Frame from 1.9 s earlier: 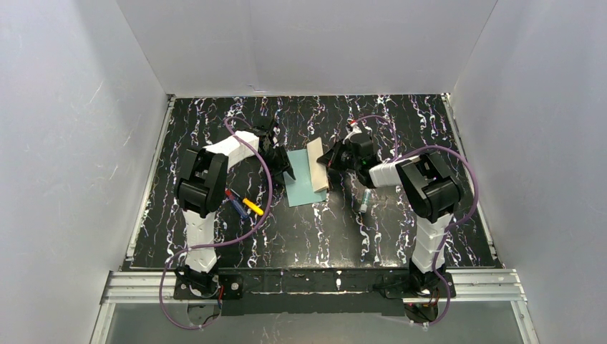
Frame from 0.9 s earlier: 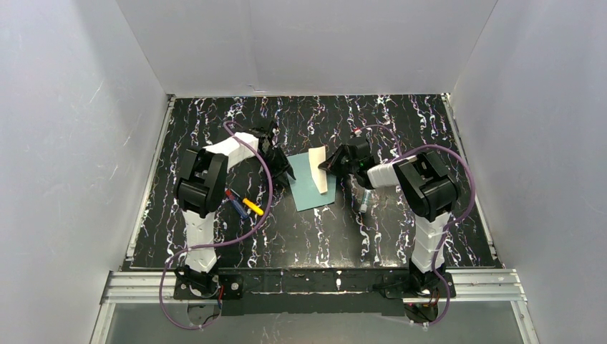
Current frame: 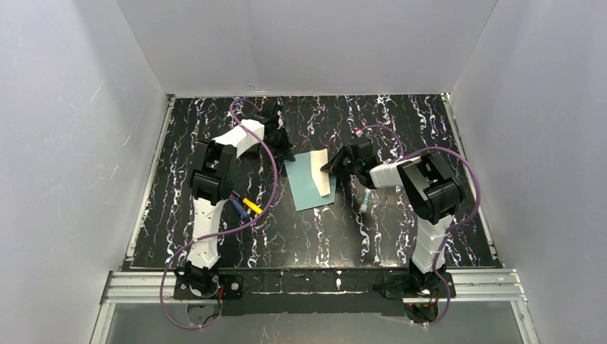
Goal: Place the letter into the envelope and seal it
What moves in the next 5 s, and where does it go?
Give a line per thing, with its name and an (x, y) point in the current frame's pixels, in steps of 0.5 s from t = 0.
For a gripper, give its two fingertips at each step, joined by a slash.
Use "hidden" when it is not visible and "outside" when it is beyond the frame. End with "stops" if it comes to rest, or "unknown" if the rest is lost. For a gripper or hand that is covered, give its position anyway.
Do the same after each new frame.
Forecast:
robot's left gripper: (293, 160)/(294, 160) (293, 160)/(293, 159) (293, 160)/(294, 159) (282, 166)/(299, 158) (285, 187)/(293, 181) (282, 186)/(290, 180) (277, 182)/(285, 176) (276, 174)/(284, 168) (280, 174)/(289, 167) (282, 175)/(290, 168) (289, 174)/(295, 169)
robot's right gripper: (323, 169)/(323, 169) (323, 173)/(323, 173) (319, 174)/(319, 174) (315, 172)/(315, 172) (312, 170)/(312, 170) (303, 166)/(306, 168) (306, 165)/(317, 167) (315, 166)/(326, 166) stops

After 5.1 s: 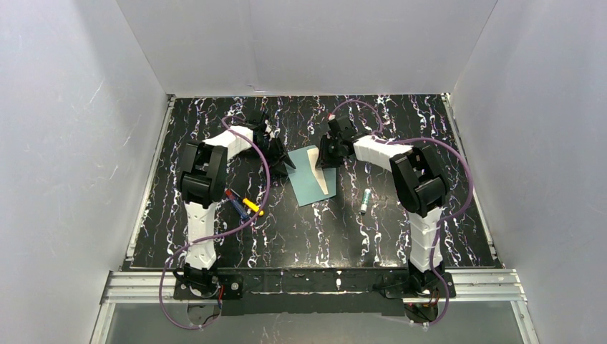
robot's right gripper: (316, 166)/(320, 167) (316, 165)/(321, 166) (317, 159)/(324, 159) (316, 156)/(319, 156) (312, 156)/(312, 156) (311, 154)/(312, 155) (306, 155)/(307, 155) (319, 149)/(322, 150) (317, 166)/(319, 167) (314, 170)/(314, 170) (310, 166)/(316, 168)

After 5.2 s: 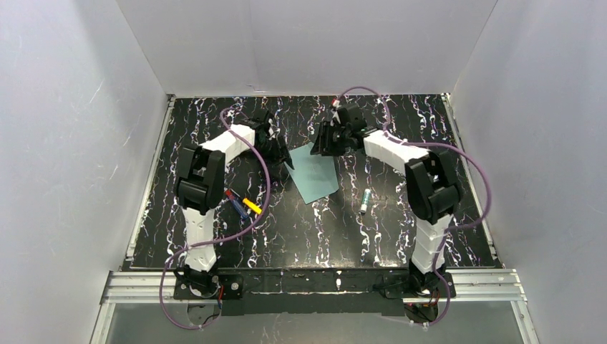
green and white glue stick: (365, 201) (365, 201) (365, 200) (354, 193) (310, 162) (299, 161) (297, 164) (297, 164) (300, 157) (303, 117) (303, 111)
small white glue cap: (363, 210) (363, 210) (363, 209) (362, 207) hidden hidden hidden hidden hidden (310, 119) (310, 112)
robot's left gripper: (278, 176)/(293, 168) (230, 156)/(257, 147) (227, 169)/(253, 159) (255, 165)/(277, 154) (293, 158)/(305, 145) (296, 166)/(303, 158) (297, 168)/(302, 161) (298, 169)/(300, 167) (299, 157)/(301, 154) (299, 116)/(300, 113) (300, 109)/(301, 106)
robot's right gripper: (312, 152)/(322, 154) (361, 184)/(381, 187) (362, 204)/(373, 207) (356, 200)/(359, 200) (310, 172)/(312, 171) (305, 171)/(306, 169) (301, 171)/(302, 169) (299, 174)/(301, 172) (308, 159)/(320, 154) (310, 110)/(312, 122) (311, 100)/(308, 109)

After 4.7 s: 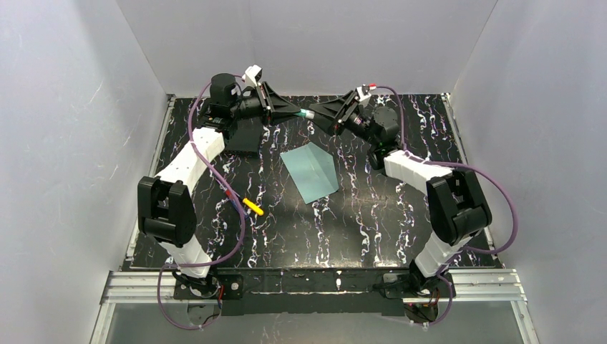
green and white glue stick: (303, 113) (303, 109) (301, 108) (281, 106) (261, 105) (261, 127) (262, 150) (262, 156) (276, 162) (293, 167) (295, 168)
small white glue cap: (311, 115) (310, 110) (308, 111) (319, 113) (331, 115) (344, 159) (357, 205) (360, 216) stops
robot's left gripper: (300, 113)/(301, 110) (300, 109)/(301, 105) (299, 108)/(299, 105) (295, 116)/(296, 112) (261, 106)/(261, 102) (263, 125)/(264, 122) (260, 155)/(262, 152) (261, 156)/(263, 153) (270, 161)/(273, 158) (296, 166)/(298, 164) (298, 168)/(300, 167)
robot's right gripper: (311, 106)/(310, 115) (308, 101)/(306, 108) (304, 106)/(304, 108) (305, 113)/(305, 116) (327, 109)/(327, 111) (301, 164)/(305, 163) (356, 213)/(360, 213) (355, 217)/(366, 215) (341, 198)/(359, 195) (301, 183)/(315, 169) (299, 177)/(306, 170)

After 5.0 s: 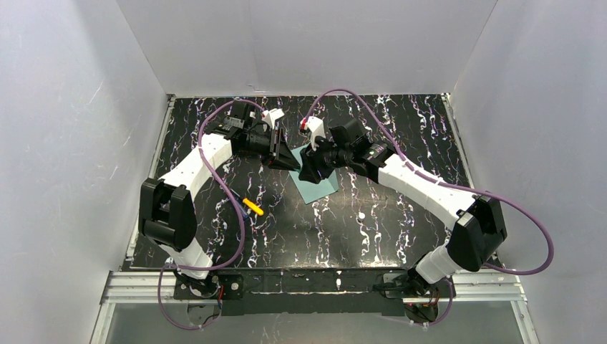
green and white glue stick: (295, 168) (295, 162) (293, 149) (290, 141) (289, 139) (288, 138) (287, 132) (289, 134) (289, 138) (289, 142) (292, 146)
robot's left gripper: (298, 168)/(300, 167) (299, 164)/(301, 163) (300, 143)/(302, 141) (298, 139)/(301, 137) (299, 134)/(302, 132) (298, 142)/(300, 143) (296, 130)/(297, 134) (297, 134)/(298, 139) (297, 136)/(298, 141) (293, 136)/(296, 146) (294, 145)/(297, 154)
robot's right gripper: (299, 177)/(305, 170) (297, 169)/(299, 166) (293, 151)/(298, 149) (290, 147)/(294, 146) (280, 143)/(294, 144) (302, 121)/(313, 122) (294, 130)/(306, 134) (291, 131)/(298, 134) (288, 134)/(294, 136) (289, 138)/(293, 139) (295, 142)/(299, 143)

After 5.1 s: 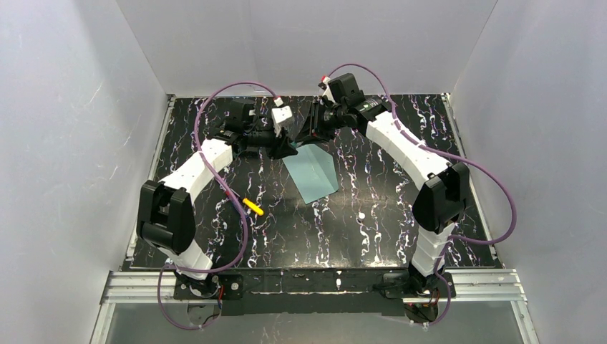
green and white glue stick: (293, 146) (294, 146) (295, 149) (296, 150) (299, 146) (297, 127) (295, 127) (293, 127) (290, 127) (294, 140) (296, 149)
robot's left gripper: (296, 146)/(299, 152) (301, 149)/(302, 153) (301, 154)/(302, 159) (303, 155)/(304, 158) (306, 153)/(307, 155) (305, 134)/(306, 136) (306, 133)/(306, 135) (307, 130)/(308, 132) (298, 129)/(300, 132) (297, 140)/(298, 144) (303, 159)/(302, 161)
robot's right gripper: (296, 141)/(300, 142) (294, 142)/(298, 143) (296, 144)/(299, 144) (300, 144)/(303, 145) (296, 132)/(306, 133) (300, 107)/(305, 107) (298, 109)/(303, 107) (297, 110)/(298, 110) (296, 116)/(298, 117) (293, 109)/(306, 118) (303, 146)/(308, 140)

